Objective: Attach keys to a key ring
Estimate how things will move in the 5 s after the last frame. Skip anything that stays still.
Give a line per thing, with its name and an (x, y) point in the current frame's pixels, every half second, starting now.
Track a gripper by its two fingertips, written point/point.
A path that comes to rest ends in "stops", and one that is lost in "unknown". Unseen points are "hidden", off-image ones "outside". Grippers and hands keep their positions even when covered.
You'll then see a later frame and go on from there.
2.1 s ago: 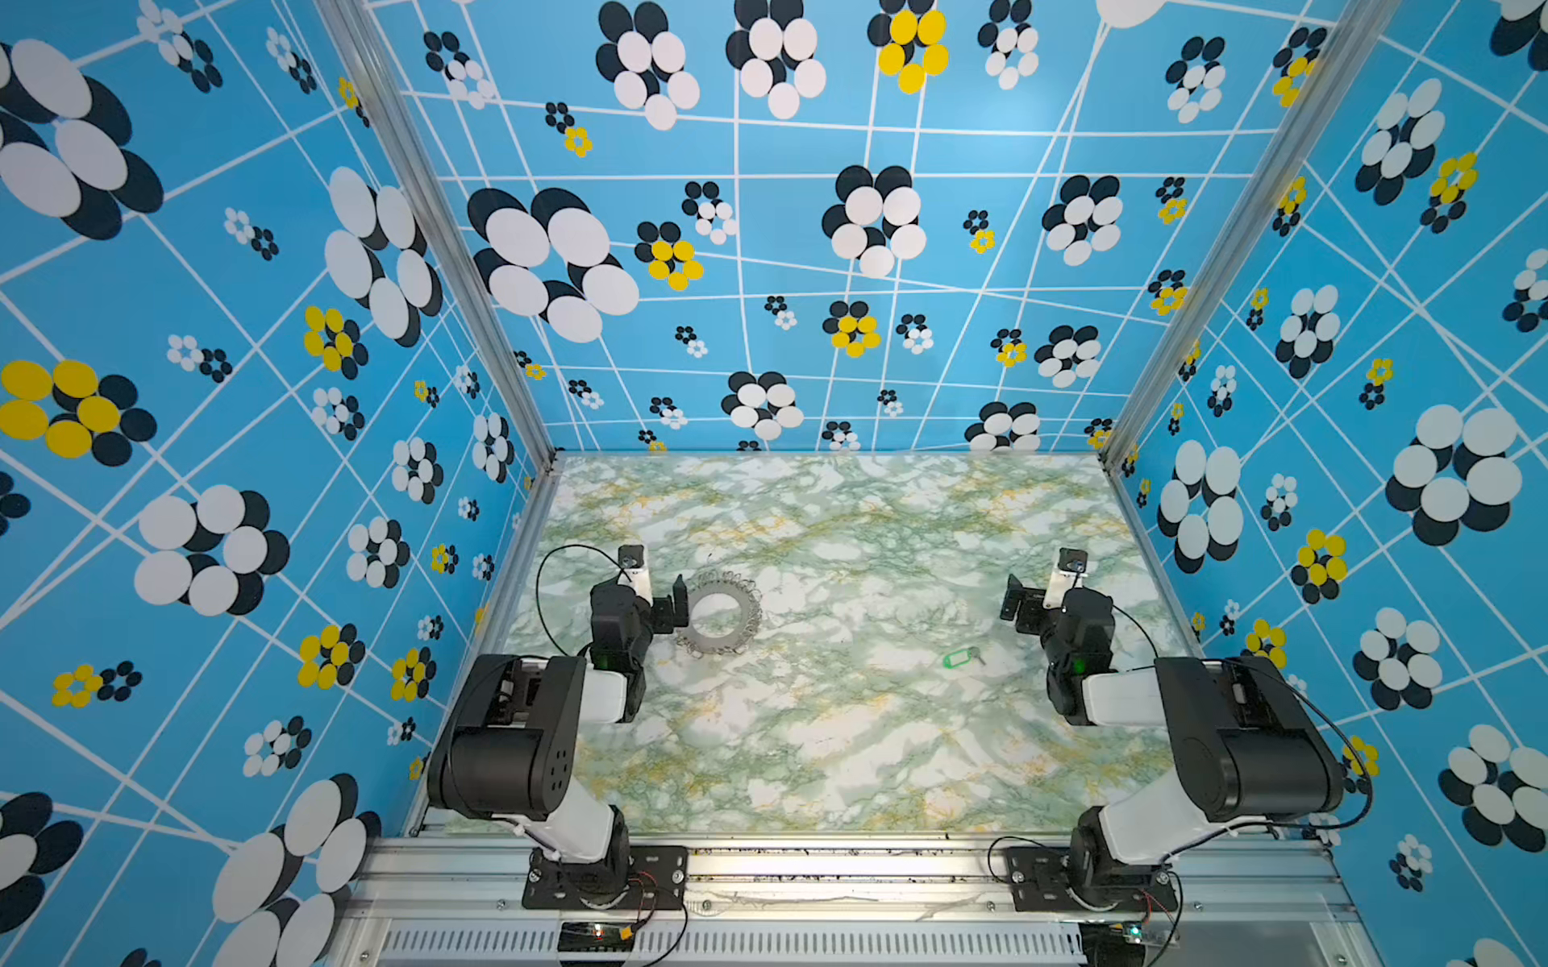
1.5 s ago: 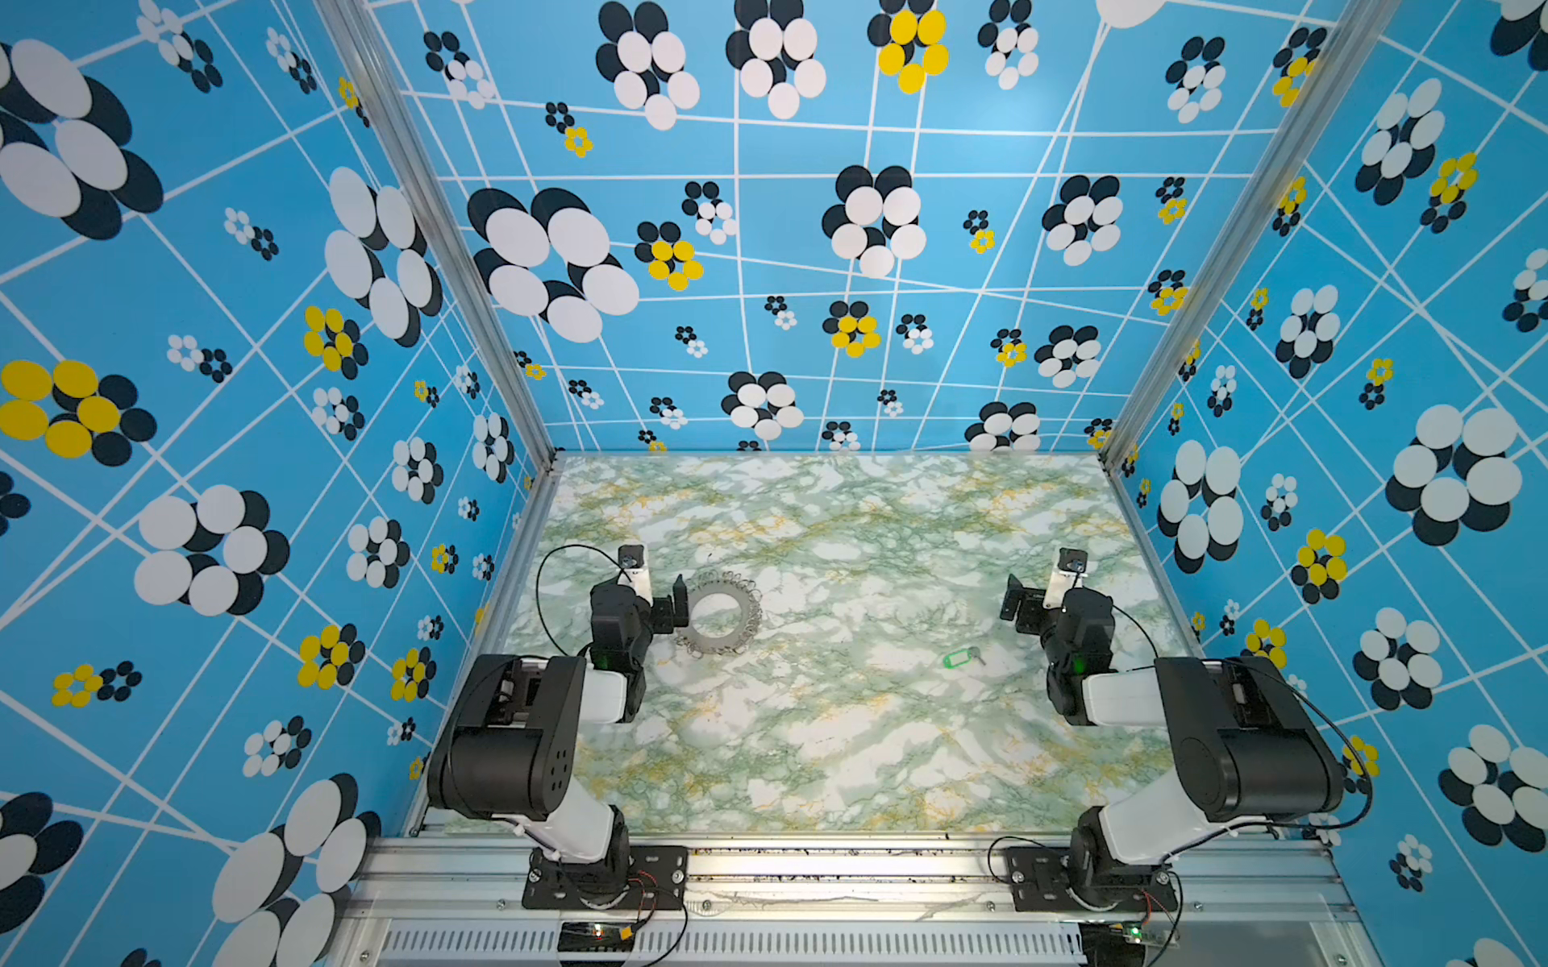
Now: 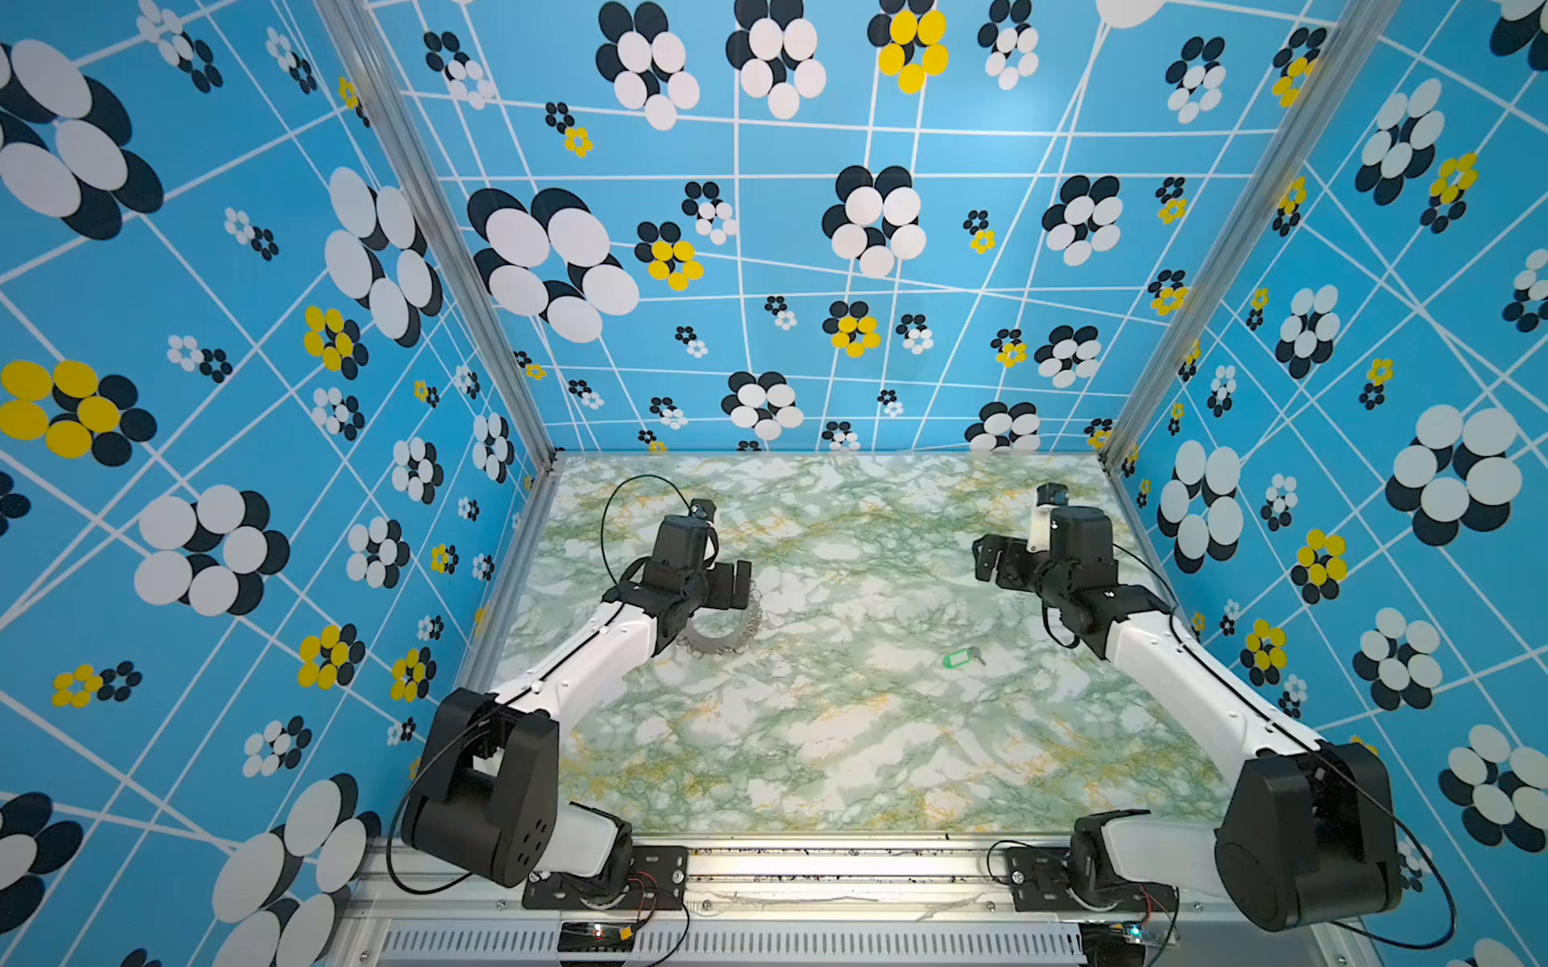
large metal ring with small key rings: (718, 614) (718, 614) (718, 614) (752, 632) (779, 646) (784, 649) (784, 653) hidden hidden hidden hidden
robot's left gripper: (689, 567)/(746, 574) (716, 609)/(769, 608) (730, 619)/(780, 617) (765, 637)/(812, 633) (807, 636)/(852, 629) (784, 664)/(824, 666) (792, 681)/(812, 684) (792, 681)/(807, 684) (795, 676)/(807, 679) (799, 677)/(800, 678) (799, 641)/(800, 642)
robot's right gripper: (976, 545)/(1032, 553) (909, 587)/(963, 584) (909, 595)/(964, 592) (909, 594)/(964, 592) (911, 593)/(965, 591) (906, 596)/(960, 594) (908, 602)/(958, 601) (908, 599)/(957, 599) (909, 603)/(958, 602) (910, 602)/(959, 601) (901, 596)/(951, 586)

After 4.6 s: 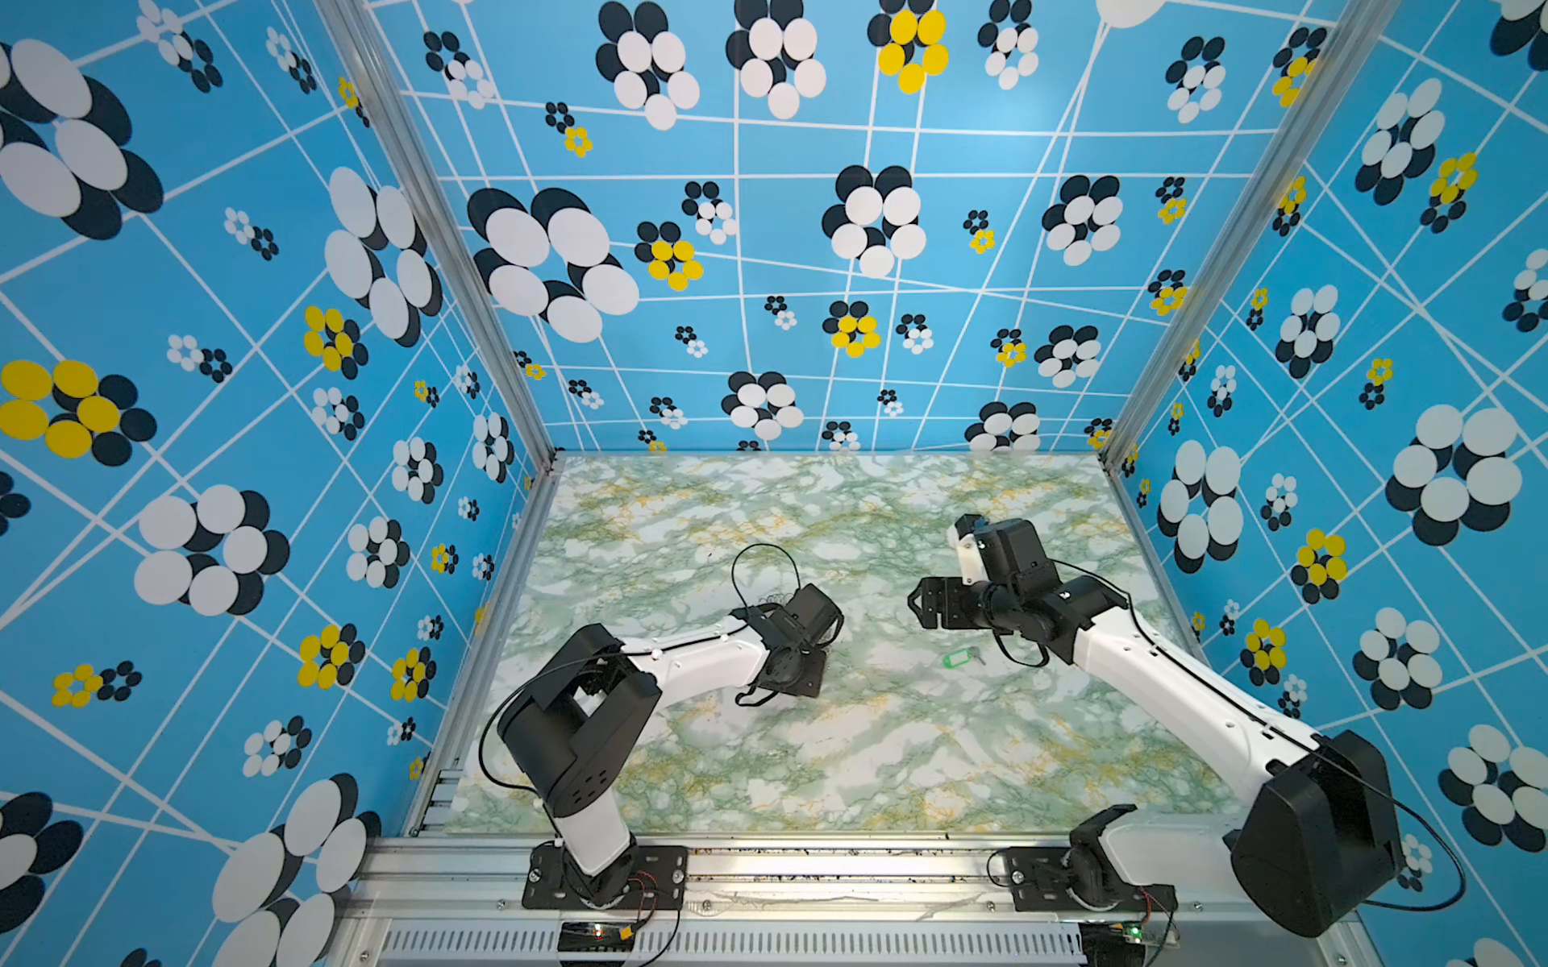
large metal ring with small key rings: hidden hidden (868, 679) (872, 675) (879, 677) (885, 679) (887, 681) (889, 683) (890, 676) (889, 664) (888, 651)
robot's left gripper: (798, 678)/(799, 678) (801, 638)/(802, 638) (838, 633)/(839, 635) (873, 642)/(873, 643) (882, 645)/(882, 646) (880, 639)/(880, 641) (882, 636)/(882, 637) (884, 634)/(884, 636) (883, 631)/(884, 634) (870, 610)/(874, 627) (864, 596)/(869, 619)
robot's right gripper: (911, 601)/(960, 600) (896, 594)/(943, 580) (898, 599)/(915, 572) (899, 622)/(902, 597) (897, 638)/(898, 614) (896, 639)/(896, 619) (890, 644)/(889, 629) (889, 639)/(888, 636) (888, 636)/(888, 635) (894, 618)/(894, 618) (899, 607)/(899, 607)

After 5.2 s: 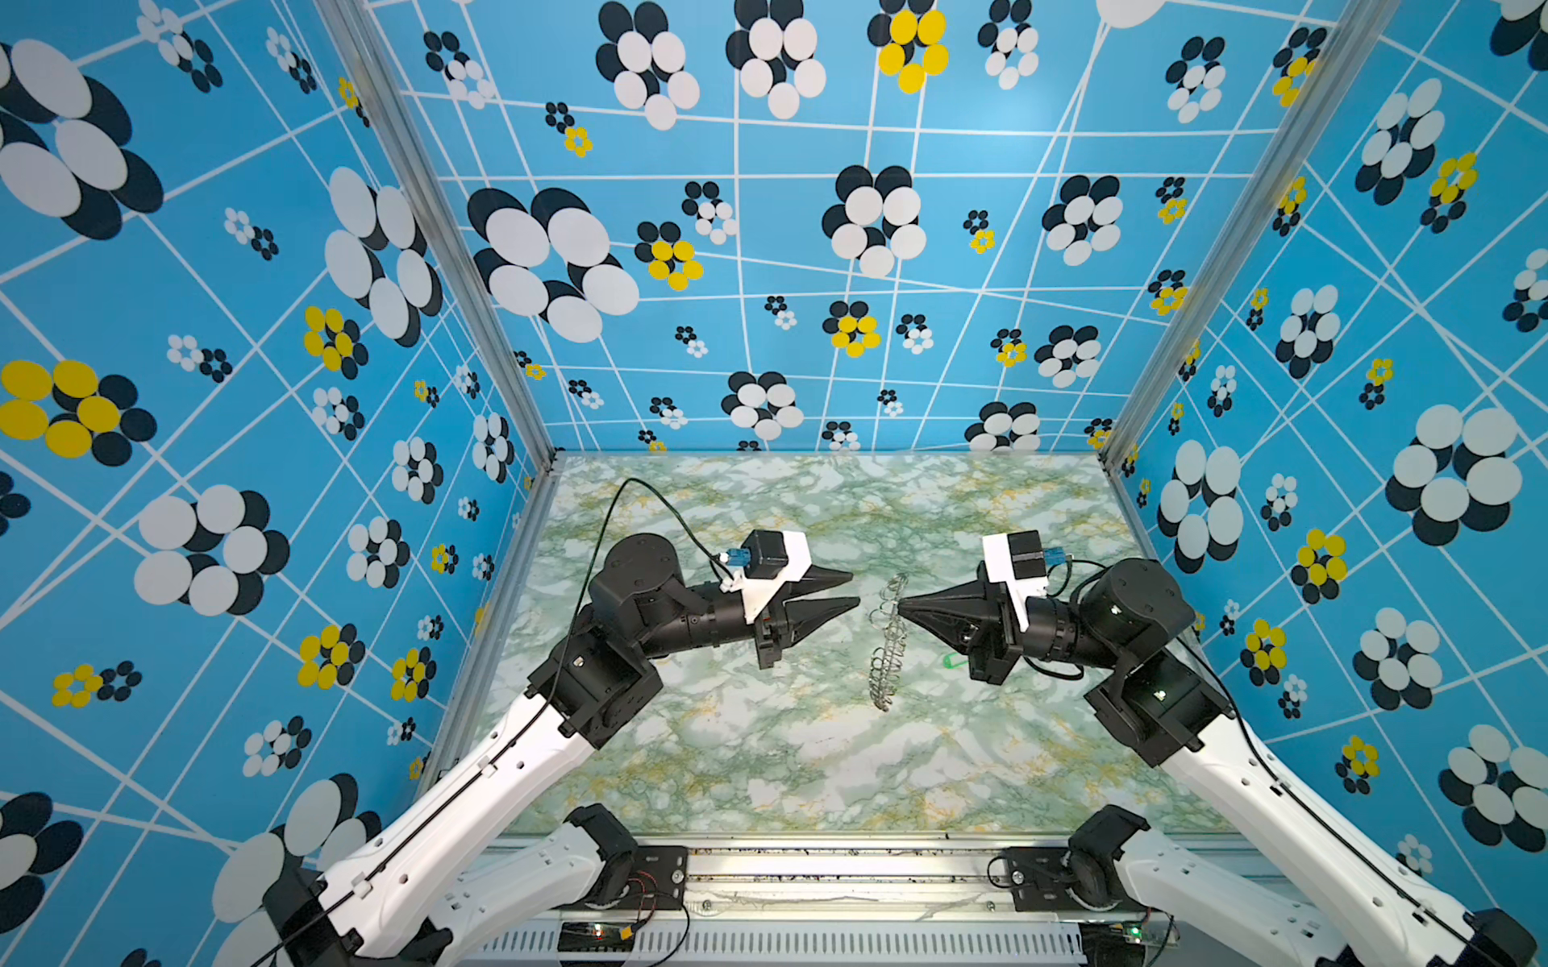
large metal ring with small key rings: (888, 645) (879, 674) (871, 703) (866, 720) (866, 720) (866, 720) (866, 720) (866, 720) (866, 720) (866, 701) (863, 713)
robot's left gripper: (851, 578)/(858, 601) (862, 578)/(869, 598) (761, 608)/(791, 627) (727, 617)/(759, 626) stops
robot's right gripper: (900, 606)/(900, 606) (902, 600)/(902, 600) (868, 713)/(882, 693) (860, 724)/(864, 707) (856, 750)/(857, 740) (852, 759)/(854, 747) (848, 760)/(850, 748) (846, 757)/(848, 744) (848, 746)/(848, 745) (842, 701)/(842, 701) (833, 727)/(833, 726)

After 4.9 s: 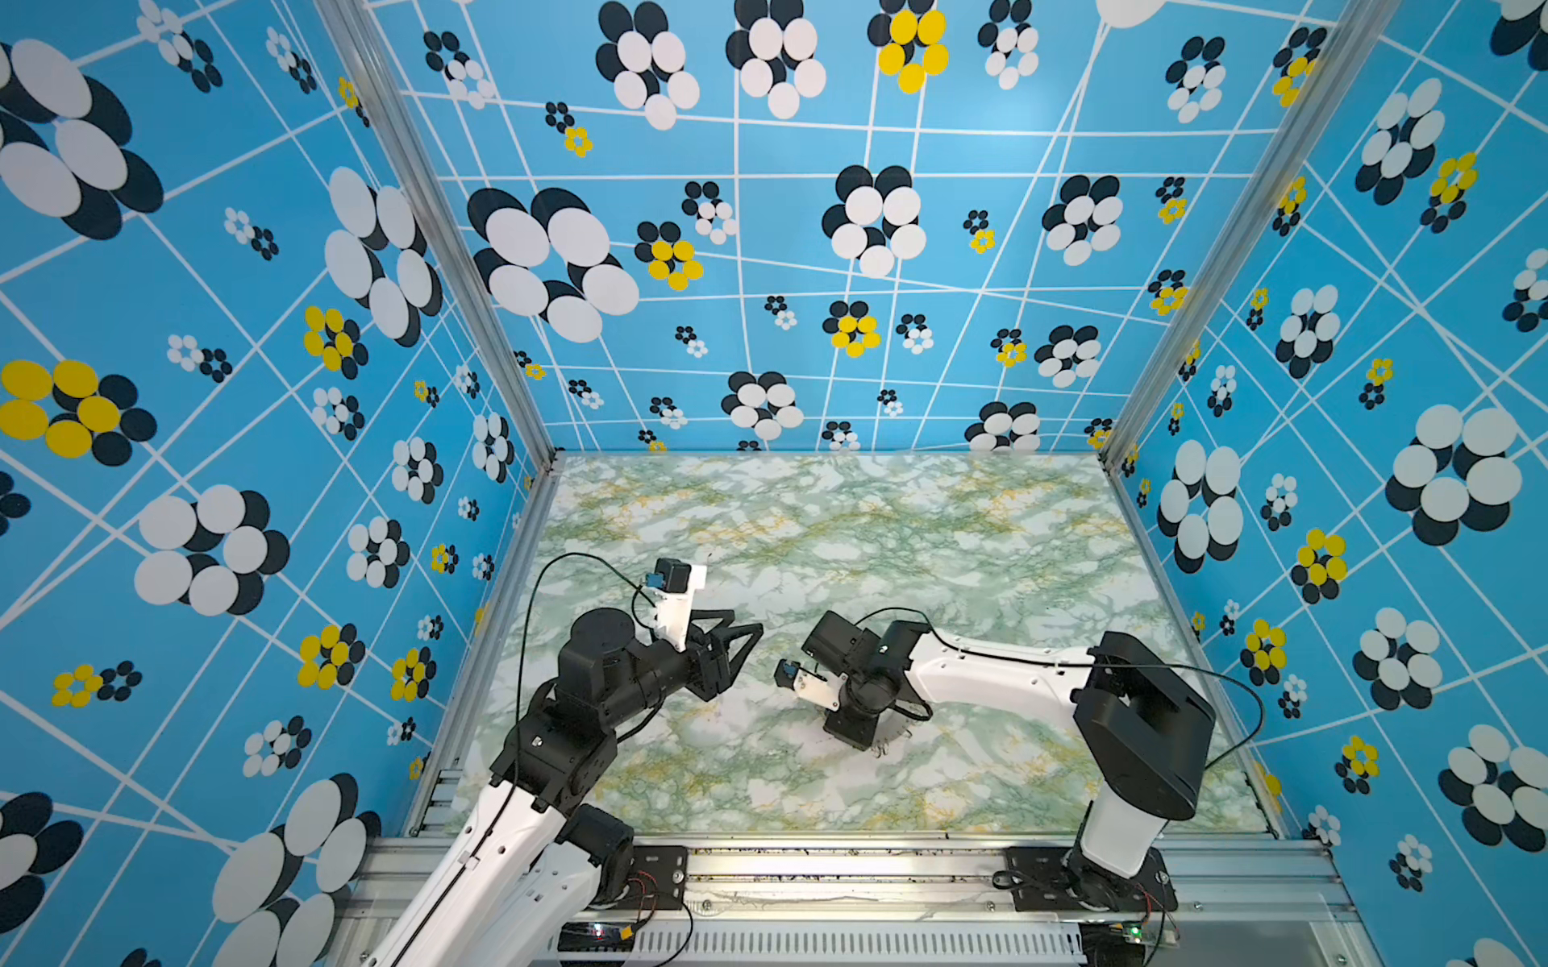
robot's right gripper: (836, 725)/(836, 725) (851, 743)/(853, 732) (855, 757)/(853, 741) (842, 746)/(839, 731) (843, 747)/(839, 734) (841, 749)/(837, 736) (836, 740)/(836, 740) stops

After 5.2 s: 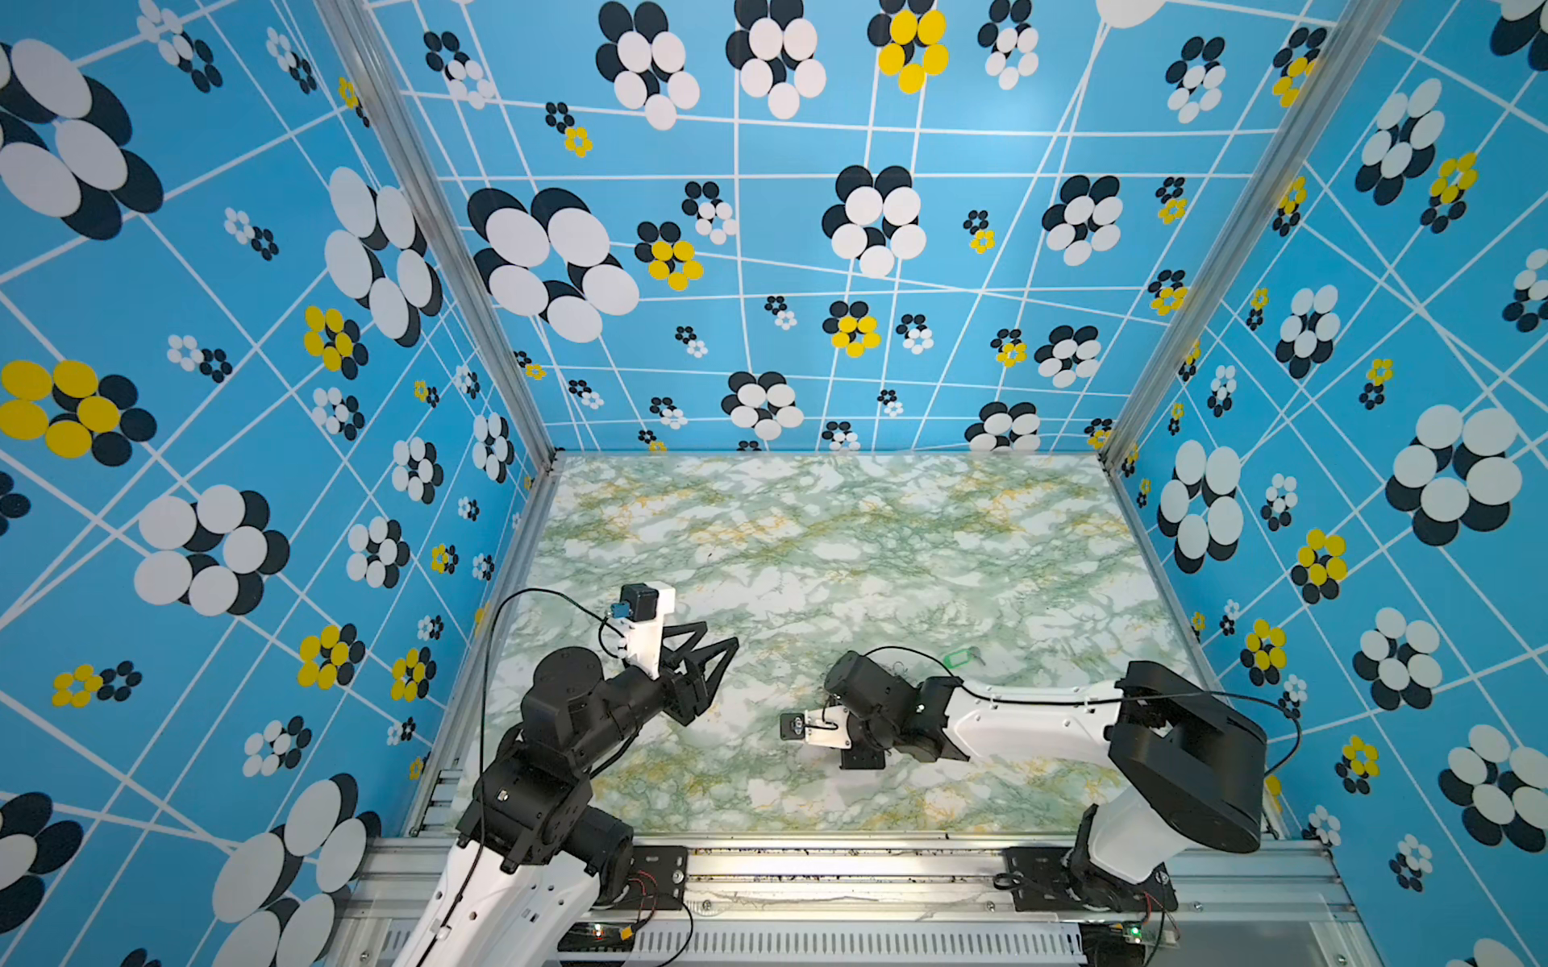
large metal ring with small key rings: (861, 706) (853, 693) (845, 680) (837, 667) (822, 675) (836, 673) (851, 670) (845, 682) (839, 720) (837, 733) (837, 733)
robot's left gripper: (707, 626)/(736, 642) (709, 627)/(738, 643) (750, 621)/(771, 640) (819, 640)/(831, 662) (822, 629)/(831, 647) (833, 641)/(839, 656) (842, 640)/(845, 650) (844, 641)/(846, 647) (834, 646)/(834, 648) (786, 654)/(801, 666) (783, 657)/(802, 669)
robot's right gripper: (825, 735)/(825, 734) (823, 719)/(823, 719) (832, 663)/(832, 663) (840, 625)/(840, 625) (842, 637)/(842, 636) (842, 636)/(842, 636) (842, 639)/(842, 639) (843, 638)/(843, 638) (872, 650)/(873, 621) (865, 673)/(881, 654) (877, 700)/(896, 688)

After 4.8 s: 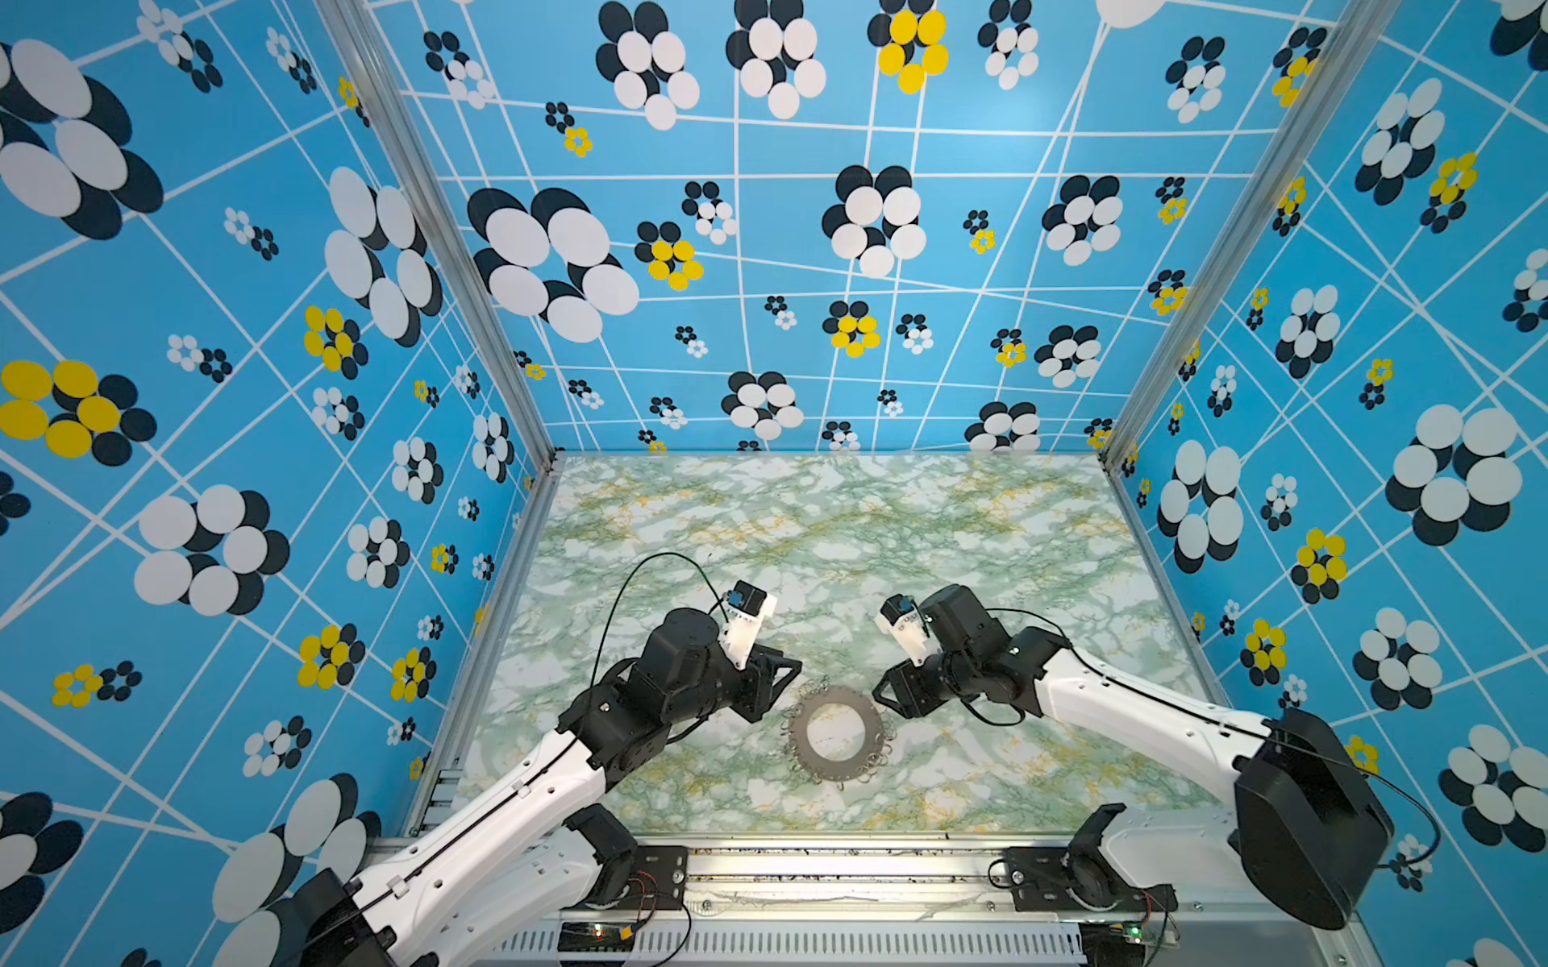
large metal ring with small key rings: (837, 733) (837, 733) (837, 733) (837, 733) (837, 731) (848, 713) (869, 671) (840, 682) (851, 659) (859, 659) (851, 672)
robot's left gripper: (783, 657)/(800, 668) (783, 657)/(802, 670) (779, 658)/(799, 671) (779, 658)/(798, 670) (778, 657)/(798, 669) (777, 655)/(796, 669) (814, 602)/(836, 634) (843, 608)/(855, 641) (856, 621)/(861, 641) (866, 637)/(867, 640) (865, 640)/(865, 642)
robot's right gripper: (875, 695)/(897, 683) (871, 692)/(885, 680) (890, 716)/(899, 702) (888, 720)/(896, 710) (888, 721)/(892, 716) (884, 701)/(884, 701) (873, 649)/(873, 649) (872, 644)/(872, 644) stops

